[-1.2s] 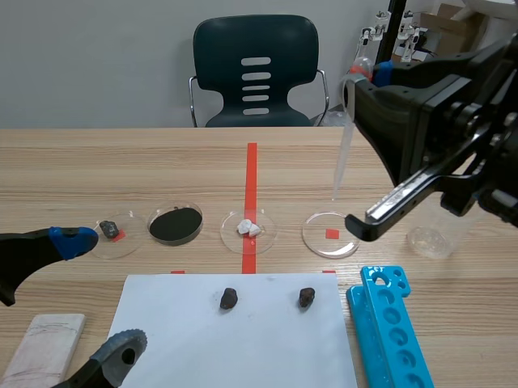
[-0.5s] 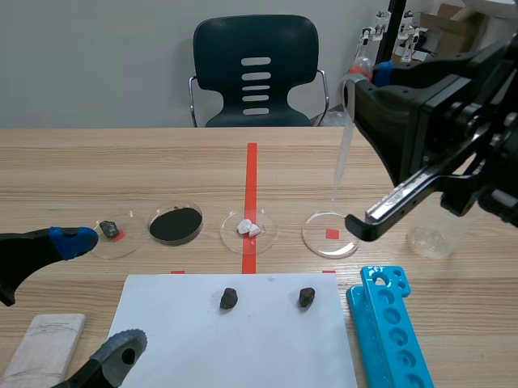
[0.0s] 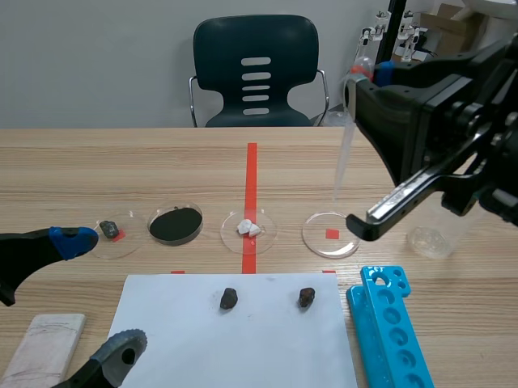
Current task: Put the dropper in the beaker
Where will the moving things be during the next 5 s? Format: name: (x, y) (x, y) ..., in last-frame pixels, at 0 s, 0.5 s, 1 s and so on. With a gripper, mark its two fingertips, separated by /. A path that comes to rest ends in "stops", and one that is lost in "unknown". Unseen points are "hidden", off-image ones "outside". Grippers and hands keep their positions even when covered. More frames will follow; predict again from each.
clear plastic dropper with red band: (350, 124) (408, 100) (448, 131) (466, 143) (479, 160) (488, 161) (479, 165) (467, 195) (474, 210) stops
right gripper: (367, 75)/(349, 82) (428, 53)/(409, 59) (467, 90)/(449, 95) (487, 103)/(471, 109) (497, 124)/(482, 129) (507, 126)/(490, 132) (511, 119)/(488, 126) (507, 121)/(479, 129) (508, 121)/(478, 129) (484, 102)/(454, 113) (473, 107)/(436, 125)

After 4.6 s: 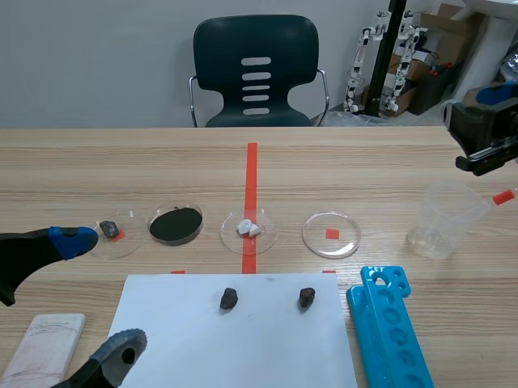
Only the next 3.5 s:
right gripper: (478, 97)/(448, 108) (471, 110)/(433, 129) (465, 122)/(419, 150) (465, 122)/(419, 150) (465, 121)/(419, 148) (465, 119)/(419, 147) stops

